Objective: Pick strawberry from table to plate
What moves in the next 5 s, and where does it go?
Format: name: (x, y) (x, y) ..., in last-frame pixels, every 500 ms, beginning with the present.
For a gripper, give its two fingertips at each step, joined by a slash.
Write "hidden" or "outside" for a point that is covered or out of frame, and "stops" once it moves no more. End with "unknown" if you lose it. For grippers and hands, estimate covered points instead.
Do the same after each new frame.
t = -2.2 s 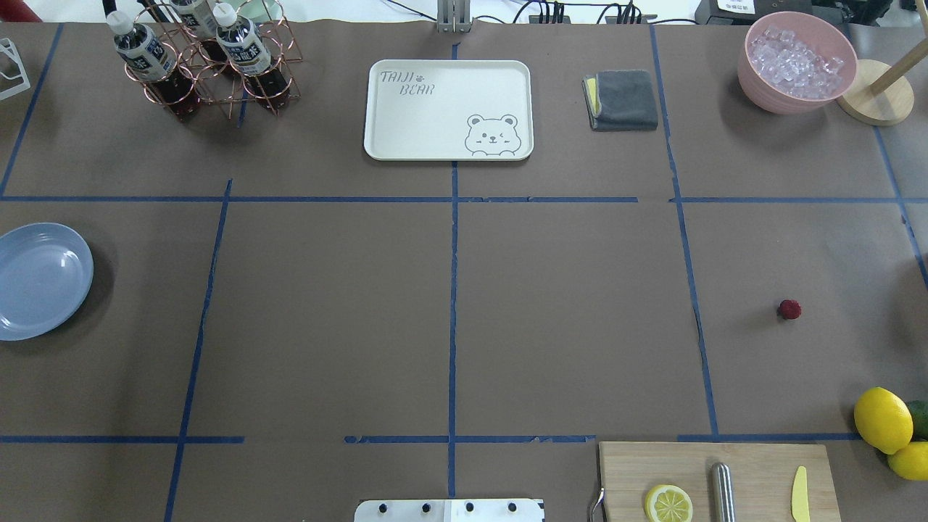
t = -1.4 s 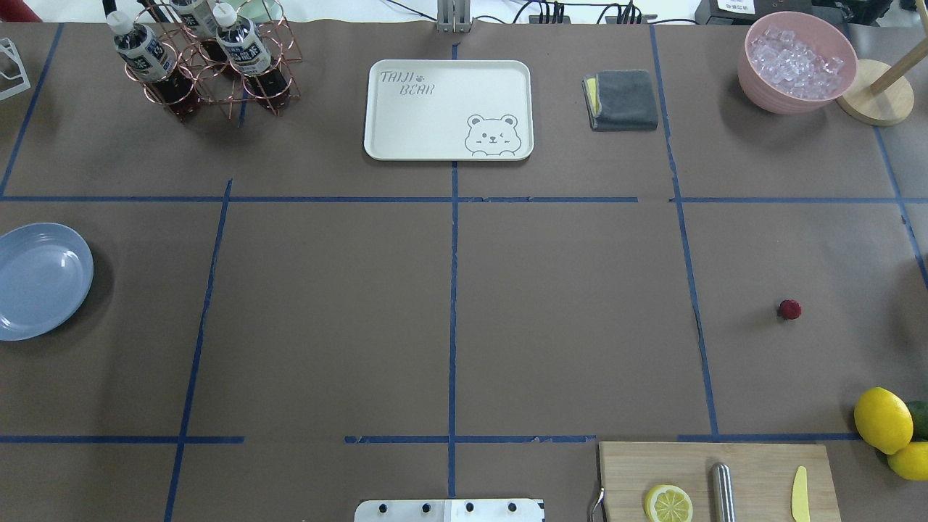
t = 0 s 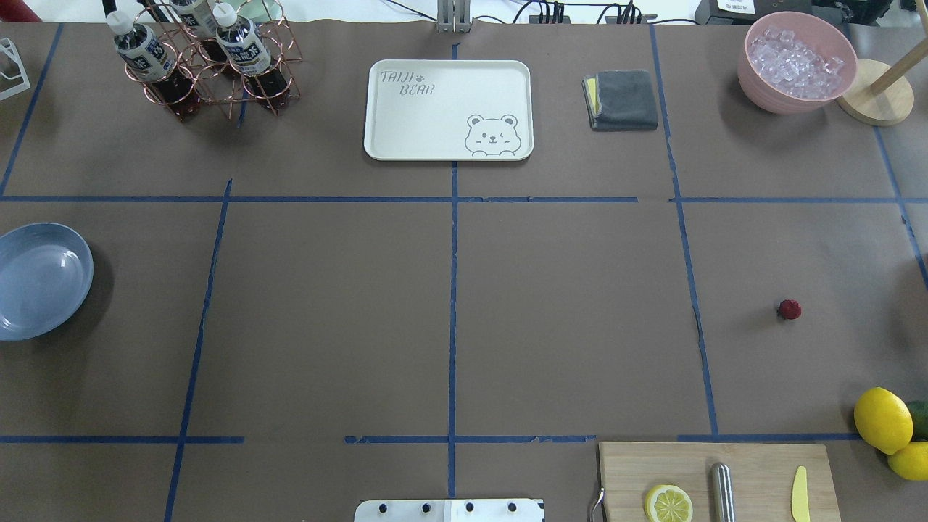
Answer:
blue plate: (32, 281) (32, 281) (33, 281) (41, 270) (57, 248) (117, 198) (230, 148) (421, 237) (442, 269) (455, 293) (455, 293)
robot's left gripper: outside outside outside outside outside (2, 184)/(5, 183) (174, 163)/(177, 161) (353, 259)/(355, 257) (396, 313)/(400, 310) (365, 309)/(404, 284) (298, 249)/(352, 223)
robot's right gripper: outside outside outside outside outside outside outside outside outside outside (840, 211)/(896, 209)

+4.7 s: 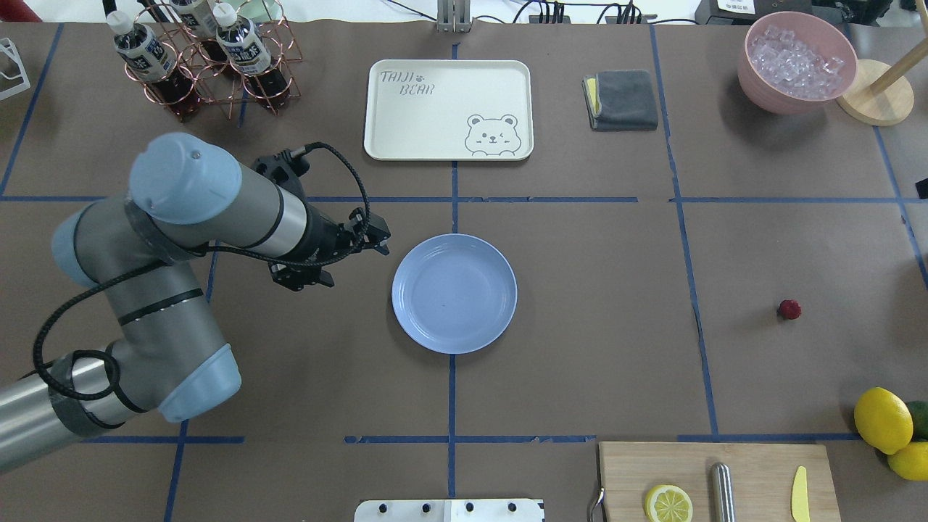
red strawberry: (789, 310) (789, 310) (789, 310) (789, 310) (789, 310) (789, 310) (789, 310) (789, 310) (789, 310) (765, 286) (671, 230)
robot's left gripper: (330, 279)/(380, 250) (272, 226)/(327, 203) (240, 206)/(298, 186) (238, 207)/(296, 187) (239, 207)/(297, 187) (238, 207)/(296, 187) (238, 207)/(296, 187) (238, 207)/(296, 188) (239, 206)/(297, 187) (238, 205)/(296, 186) (227, 207)/(285, 192)
robot's right gripper: (917, 193)/outside (796, 234)/(852, 230) (747, 265)/(802, 257) (760, 283)/(813, 273) (772, 296)/(825, 286) (769, 305)/(815, 296) (774, 308)/(801, 303) (777, 310)/(802, 305) (780, 309)/(798, 306) (760, 286)/(776, 282) (659, 227)/(676, 225)

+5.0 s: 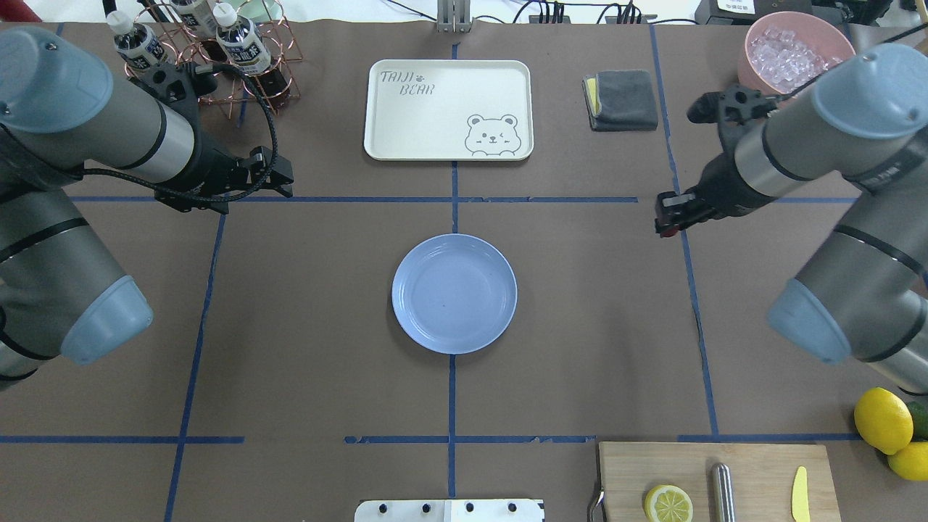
red strawberry: (667, 228) (543, 231) (484, 254) (470, 282) (469, 285) (474, 274) stops
robot's left gripper: (226, 208)/(284, 193) (208, 215)/(267, 205) (205, 216)/(264, 207) (204, 215)/(263, 206) (204, 215)/(263, 206) (192, 208)/(252, 201) (90, 164)/(153, 169) outside outside outside outside
robot's right gripper: (652, 226)/(670, 224) (514, 226)/(533, 225) (469, 259)/(487, 258) (455, 289)/(476, 289) (433, 283)/(488, 282) (461, 253)/(519, 252) (601, 181)/(662, 173) (815, 145)/(870, 128) outside outside outside

